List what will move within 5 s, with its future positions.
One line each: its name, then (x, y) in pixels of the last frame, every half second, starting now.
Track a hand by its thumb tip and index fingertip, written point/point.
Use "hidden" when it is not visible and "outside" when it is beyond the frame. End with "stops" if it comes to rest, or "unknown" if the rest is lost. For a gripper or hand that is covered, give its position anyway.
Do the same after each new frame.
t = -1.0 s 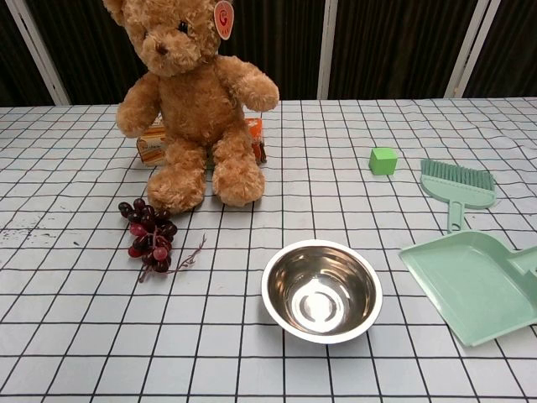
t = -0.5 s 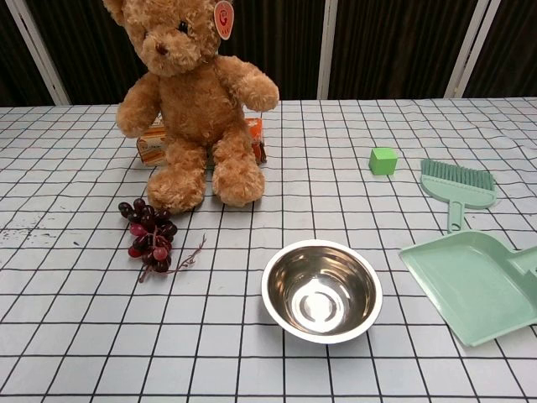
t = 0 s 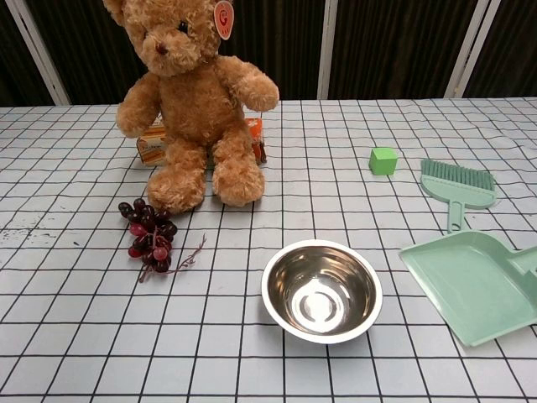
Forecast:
robot hand with orange fingertips: outside (24, 100)/(18, 85) (93, 110)/(91, 96) (127, 113)/(122, 103) (137, 112)/(128, 102) (140, 111)/(131, 101) (143, 113)/(134, 103) (144, 114)/(135, 103) (147, 109)/(137, 98) (143, 110)/(135, 100) (145, 106)/(138, 86)

